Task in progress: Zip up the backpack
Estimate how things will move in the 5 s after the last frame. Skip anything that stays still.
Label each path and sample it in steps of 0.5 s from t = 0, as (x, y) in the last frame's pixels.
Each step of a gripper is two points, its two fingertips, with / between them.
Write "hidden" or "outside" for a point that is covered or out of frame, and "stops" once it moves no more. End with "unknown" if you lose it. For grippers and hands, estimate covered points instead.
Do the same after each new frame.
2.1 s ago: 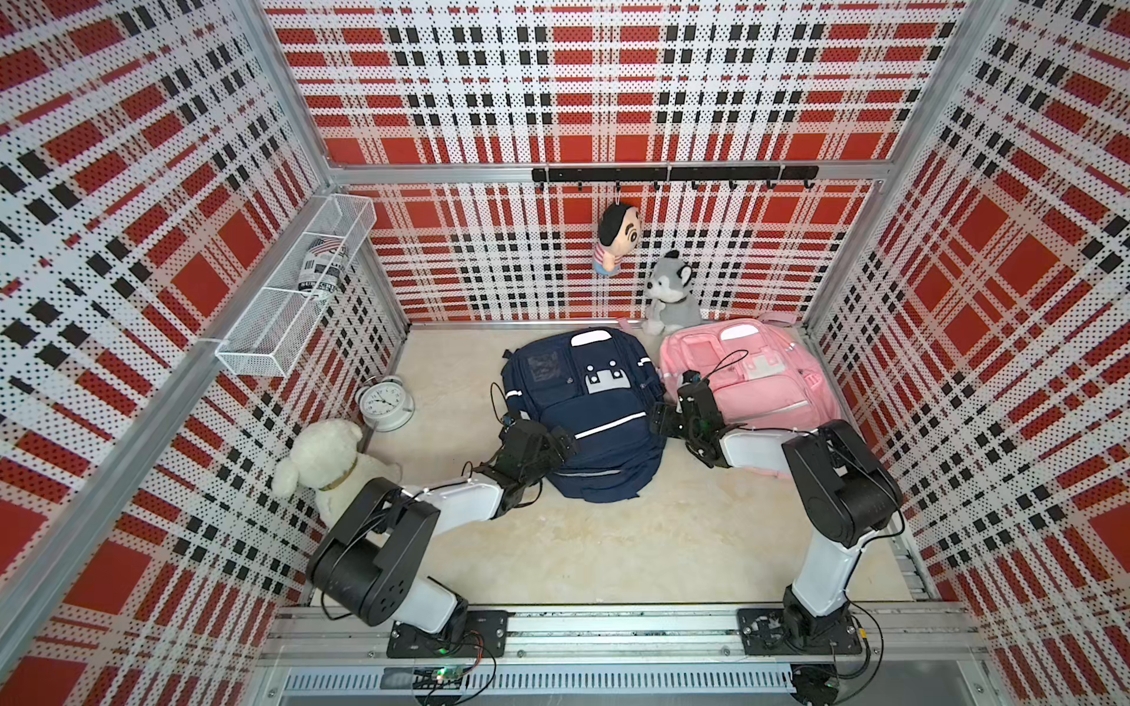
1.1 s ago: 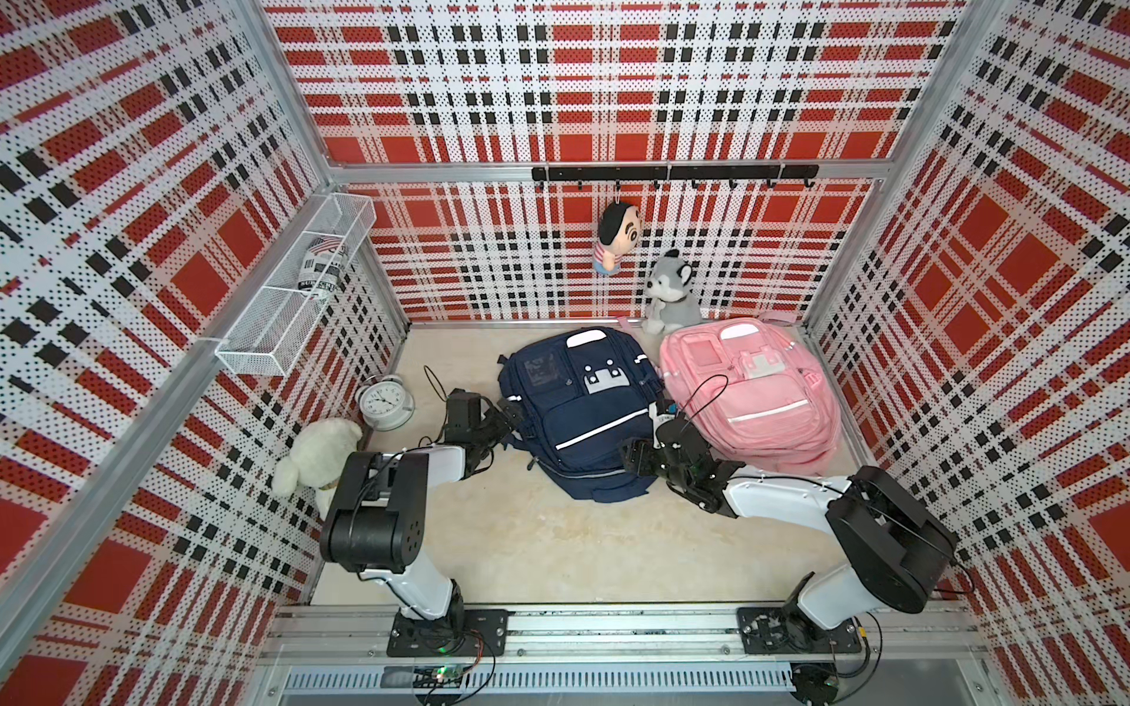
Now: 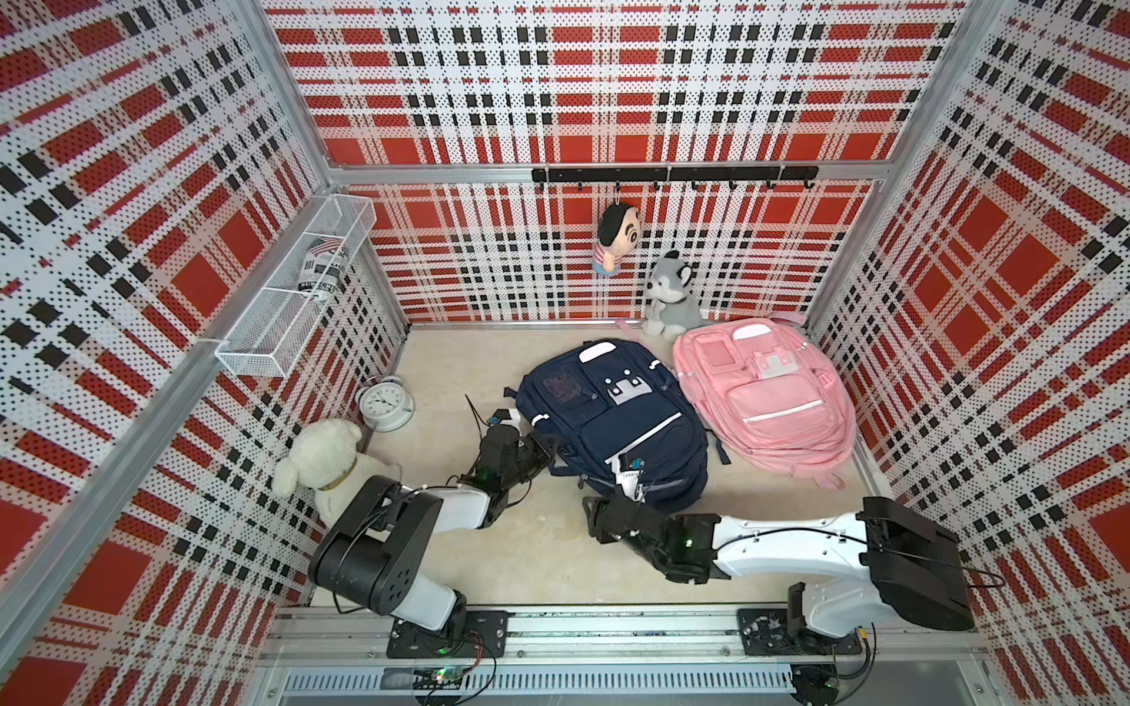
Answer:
navy blue backpack: (613, 420) (616, 425) (607, 429) (595, 430) (582, 430) (572, 431) stops
robot's left gripper: (558, 440)/(560, 438) (560, 450)/(561, 448) (547, 453)/(549, 451) (530, 457)/(532, 455) (516, 459)/(518, 457) stops
robot's right gripper: (585, 499)/(613, 496) (566, 499)/(594, 499) (572, 494)/(579, 493) (575, 507)/(578, 506) (596, 516)/(599, 515) (619, 514)/(621, 513) (607, 520)/(619, 516) (602, 510)/(624, 505) (599, 518)/(623, 516) stops

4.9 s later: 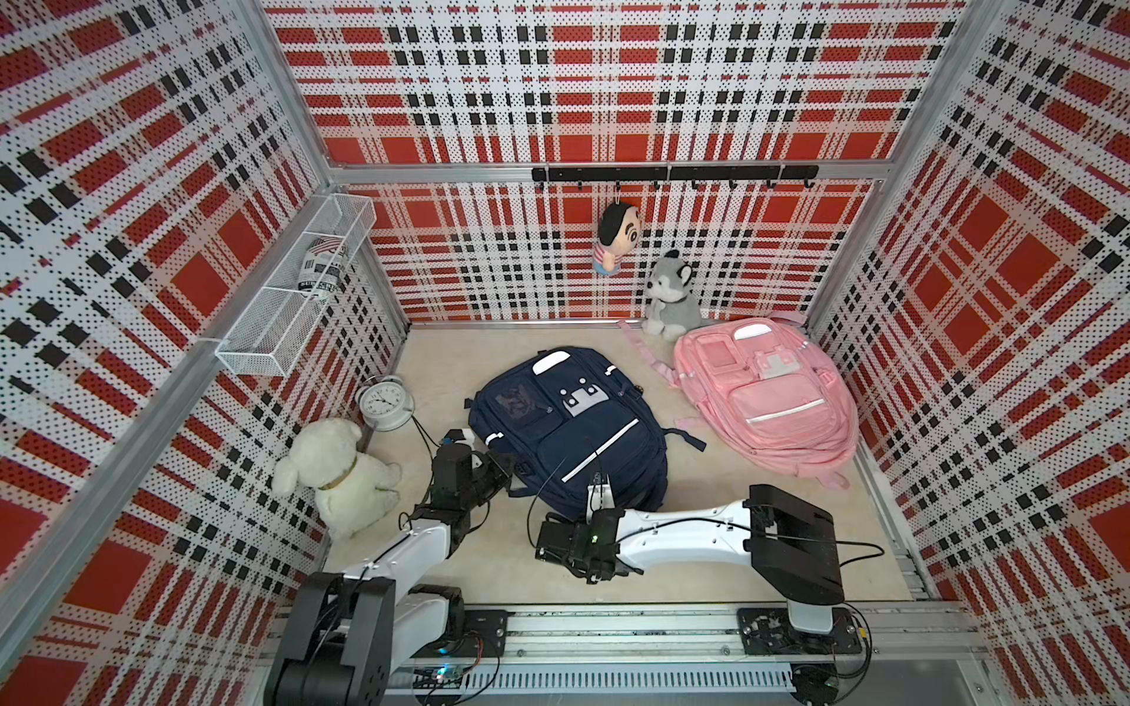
robot's left gripper: (513, 459)/(515, 457) (509, 461)/(511, 459) (508, 462)/(509, 459) (498, 464)/(500, 462) (492, 447)/(494, 445) (480, 438)/(485, 433) (501, 445)/(524, 429) (535, 486)/(557, 472) (544, 503)/(562, 487) (544, 502)/(558, 490) (545, 499)/(547, 498)
robot's right gripper: (595, 519)/(615, 517) (604, 518)/(612, 517) (604, 519)/(608, 518) (604, 528)/(608, 527) (619, 513)/(623, 512) (599, 516)/(602, 515) (590, 516)/(594, 515) (586, 512)/(590, 511) (583, 512)/(586, 511) stops

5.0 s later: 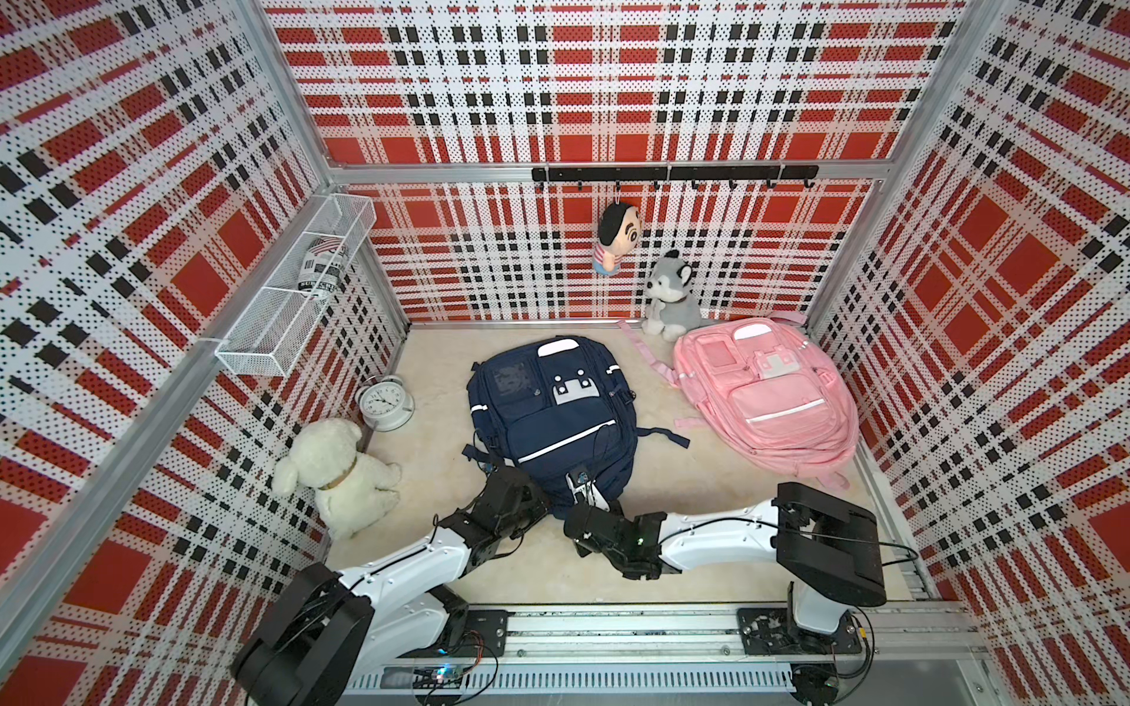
navy blue backpack: (554, 422) (558, 424) (562, 425) (572, 426) (594, 429) (579, 431) stops
robot's left gripper: (545, 499)/(547, 498) (533, 505)/(553, 486) (538, 505)/(555, 489) (546, 504)/(559, 494) (540, 488)/(542, 487) (515, 483)/(517, 481) (507, 476)/(509, 474) (495, 456)/(514, 446) (529, 493)/(553, 476) (549, 517)/(575, 495) (551, 511)/(575, 488)
robot's right gripper: (575, 514)/(578, 512) (566, 520)/(570, 518) (567, 519)/(570, 517) (569, 517)/(572, 514) (563, 519)/(566, 516) (582, 518)/(585, 515) (598, 503)/(601, 501) stops

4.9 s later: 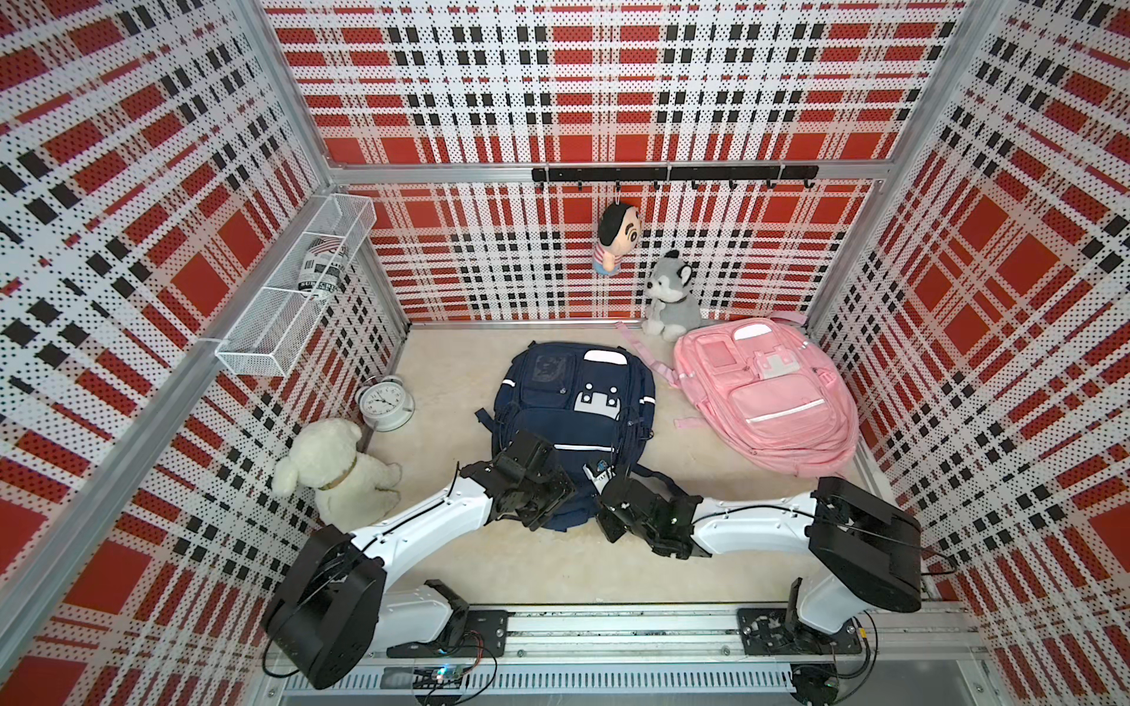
robot's left gripper: (552, 514)/(577, 490) (542, 501)/(544, 499) (534, 493)/(535, 492) (535, 498)/(536, 497) (542, 505)/(571, 478) (502, 414)/(547, 398) (432, 420)/(479, 402) stops
robot's right gripper: (596, 501)/(598, 499) (594, 506)/(596, 504) (646, 465)/(649, 463) (642, 441)/(645, 440) (640, 426)/(667, 412) (661, 407)/(702, 393) (723, 396)/(764, 398) (710, 413)/(738, 415) (727, 394)/(774, 391) (742, 406)/(792, 406) (738, 408)/(784, 409)

